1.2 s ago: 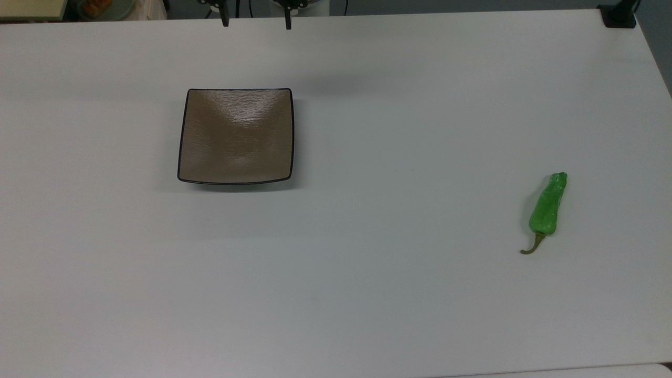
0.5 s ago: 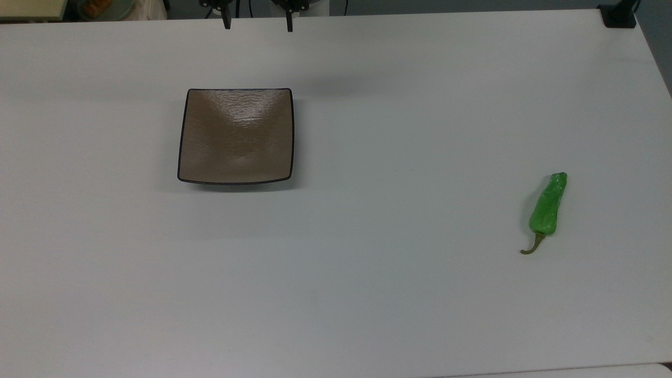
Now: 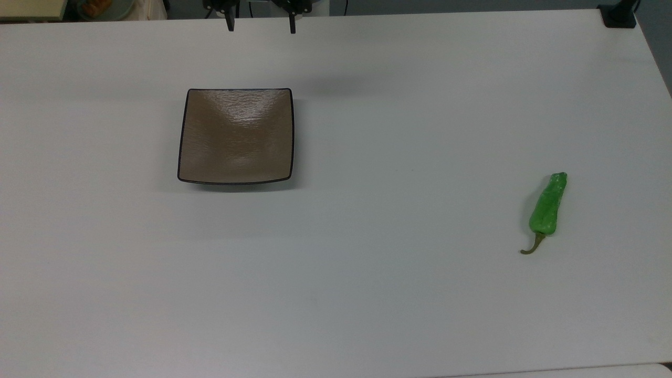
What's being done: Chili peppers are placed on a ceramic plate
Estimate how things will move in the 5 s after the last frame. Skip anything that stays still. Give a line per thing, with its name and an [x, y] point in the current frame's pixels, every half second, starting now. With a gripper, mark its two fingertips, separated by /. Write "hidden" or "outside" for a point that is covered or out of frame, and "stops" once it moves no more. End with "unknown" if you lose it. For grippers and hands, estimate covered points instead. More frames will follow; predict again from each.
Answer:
green chili pepper: [547, 211] [547, 211] [547, 211] [547, 211] [547, 211] [547, 211] [547, 211] [547, 211] [550, 214] [548, 221] [510, 212]
gripper: [236, 29]/[291, 31] [262, 46]/[316, 46] [320, 85]/[373, 87] [401, 115]/[457, 117] [468, 154]/[525, 154] [516, 179]/[570, 179] [527, 190]/[578, 191] [529, 197]/[579, 198] [540, 203]/[574, 203] [544, 209]/[562, 209] [506, 210]/[525, 209]

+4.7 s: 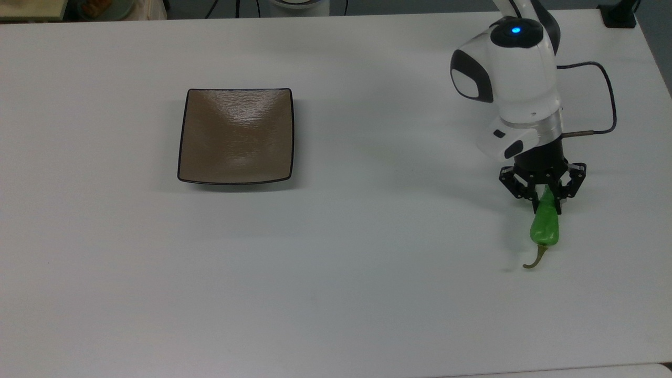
green chili pepper: [545, 224] [492, 206] [416, 177] [340, 161] [281, 154] [256, 153] [226, 145] [232, 144] stops
gripper: [540, 211]/[559, 211] [484, 196]/[502, 195] [404, 157]/[422, 156] [329, 142]/[348, 141] [265, 137]/[283, 137] [245, 131]/[278, 132] [230, 121]/[281, 122] [203, 64]/[257, 66] [256, 52]/[311, 47] [264, 55]/[318, 51] [254, 47]/[308, 45]

